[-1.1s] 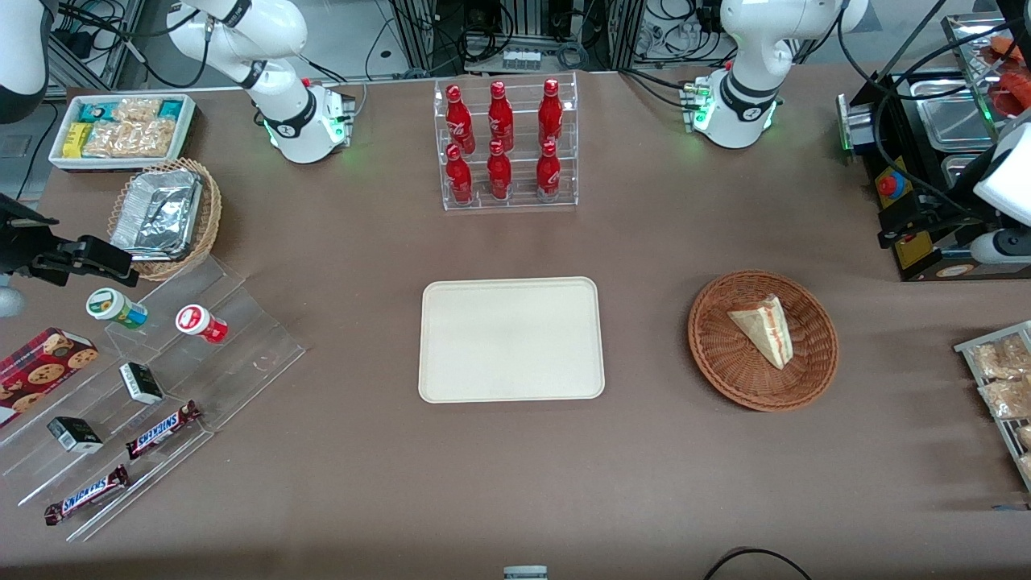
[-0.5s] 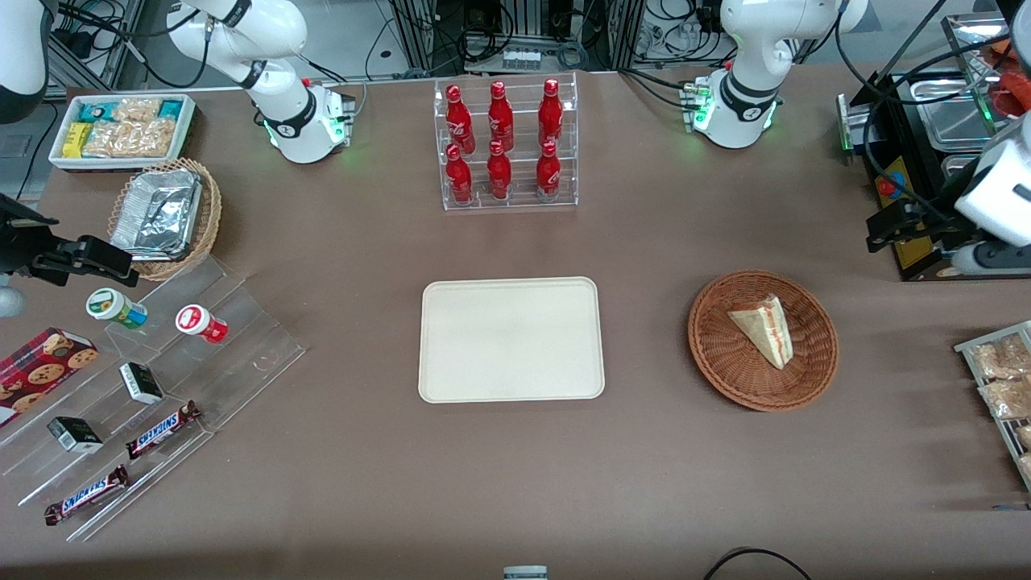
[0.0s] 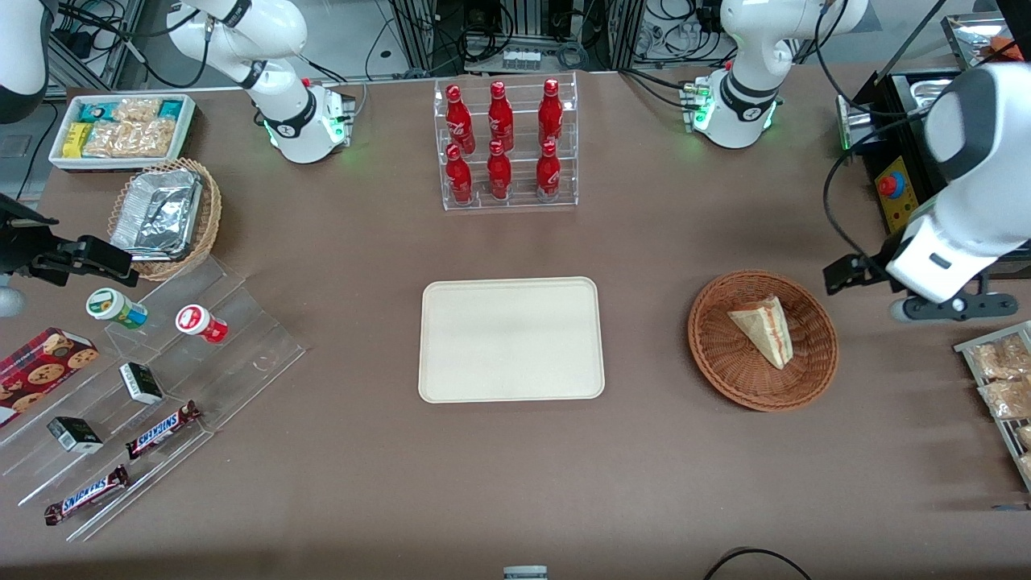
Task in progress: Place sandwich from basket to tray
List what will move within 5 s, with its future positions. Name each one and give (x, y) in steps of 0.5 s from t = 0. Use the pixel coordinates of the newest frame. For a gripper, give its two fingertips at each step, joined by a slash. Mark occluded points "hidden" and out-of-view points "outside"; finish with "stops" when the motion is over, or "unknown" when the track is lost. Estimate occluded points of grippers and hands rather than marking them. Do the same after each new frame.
triangular sandwich: (765, 329) (765, 329) (765, 329) (765, 329) (767, 329) (769, 332) (702, 330) (606, 330) (557, 339) (552, 342) (551, 345)
gripper: (831, 291)/(890, 286) (787, 318)/(832, 301) (765, 329)/(801, 307) (749, 332)/(783, 311) (753, 322)/(767, 314) (768, 315)/(777, 311) (690, 300)/(701, 298) (594, 302)/(604, 302) (553, 313)/(562, 313) (551, 324)/(559, 324) (548, 330)/(561, 331)

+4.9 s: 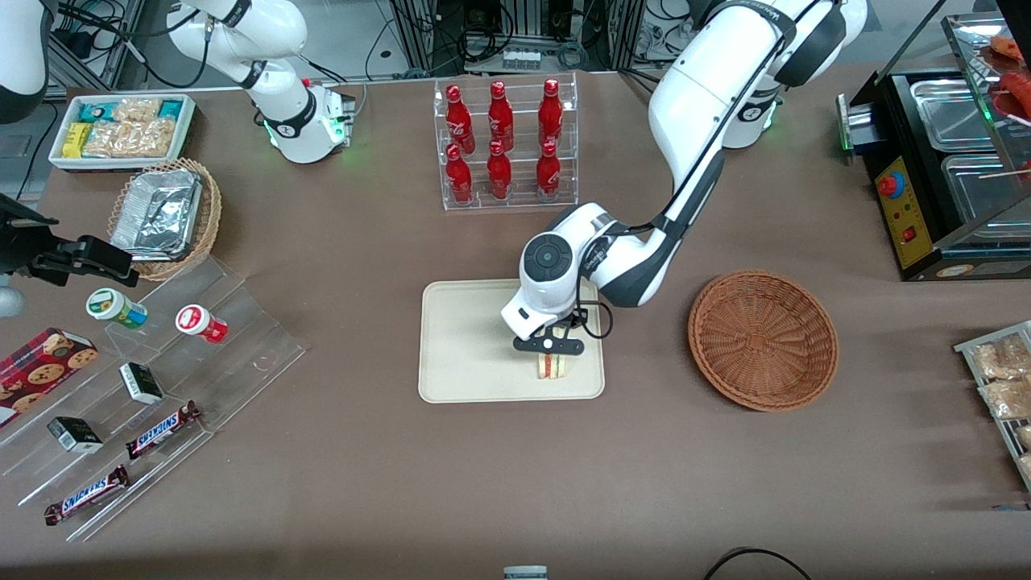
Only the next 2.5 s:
gripper: (550, 330)/(559, 330) (537, 331)/(571, 333) (531, 338)/(576, 340) (587, 355)/(639, 349) (692, 347)/(748, 339) (793, 298)/(856, 289)

